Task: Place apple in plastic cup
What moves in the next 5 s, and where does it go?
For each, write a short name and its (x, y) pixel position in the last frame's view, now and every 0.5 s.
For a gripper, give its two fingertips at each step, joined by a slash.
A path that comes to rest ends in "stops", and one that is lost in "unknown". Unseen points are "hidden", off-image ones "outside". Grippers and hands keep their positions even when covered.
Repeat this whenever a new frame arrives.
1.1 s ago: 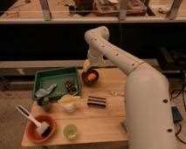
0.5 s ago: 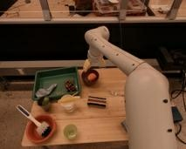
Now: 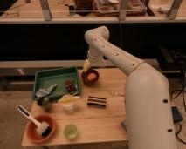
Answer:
robot's right gripper: (102, 66)/(86, 72) (102, 66)/(86, 72) (102, 66)/(86, 72) (99, 67)/(84, 72) (95, 70)/(86, 73) (96, 70)/(84, 74) (96, 72)/(84, 76) (96, 74)/(84, 78) (95, 76)/(84, 80) (93, 78)/(82, 82) (89, 79)/(85, 80)

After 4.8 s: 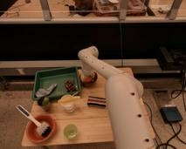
small red apple: (88, 79) (89, 75) (92, 72) (91, 72) (87, 79) (81, 95) (78, 100) (67, 114) (60, 126) (67, 131) (69, 132)
robot's right gripper: (90, 79)/(84, 82) (89, 75)/(85, 76) (90, 74)/(86, 75) (89, 74)/(85, 76) (84, 80)/(80, 82) (79, 97)/(76, 100) (77, 101)/(74, 105) (65, 114)/(61, 119) (57, 129)/(54, 134) (66, 131)/(62, 137) (70, 128)/(61, 143)

